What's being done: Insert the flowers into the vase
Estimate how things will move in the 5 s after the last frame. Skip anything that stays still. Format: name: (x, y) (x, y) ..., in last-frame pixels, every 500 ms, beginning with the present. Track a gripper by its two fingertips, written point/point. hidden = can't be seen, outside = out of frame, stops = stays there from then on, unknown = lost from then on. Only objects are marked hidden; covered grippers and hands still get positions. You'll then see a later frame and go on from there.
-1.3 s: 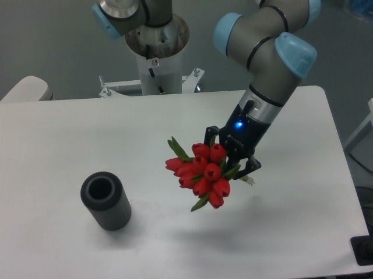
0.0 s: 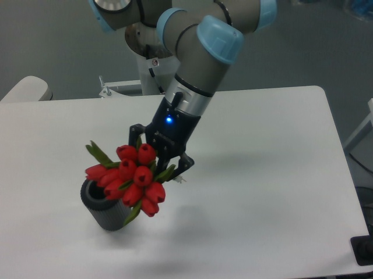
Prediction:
red tulip bouquet: (130, 178) (102, 163) (83, 137) (62, 132) (44, 129) (43, 141) (54, 159) (64, 175) (74, 184) (78, 189) (80, 189)
gripper: (145, 190)/(130, 179) (120, 183)/(106, 170) (100, 165)/(85, 152) (62, 154)/(49, 139) (58, 159)/(46, 144) (54, 166)/(43, 151) (68, 183)/(59, 169) (77, 194)/(68, 179) (85, 202)/(74, 183) (98, 208)/(78, 175) (114, 206)/(92, 175)

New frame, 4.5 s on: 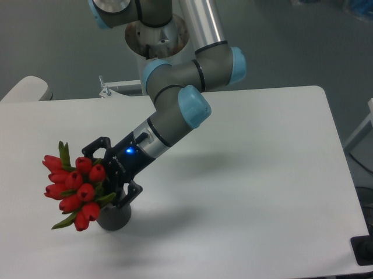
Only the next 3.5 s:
gripper: (98, 208)/(78, 175) (114, 206)/(92, 175) (132, 199)/(109, 170) (164, 189)/(138, 161) (231, 175)/(197, 155) (271, 169)/(235, 153) (289, 160)/(257, 141) (293, 171)/(262, 147)

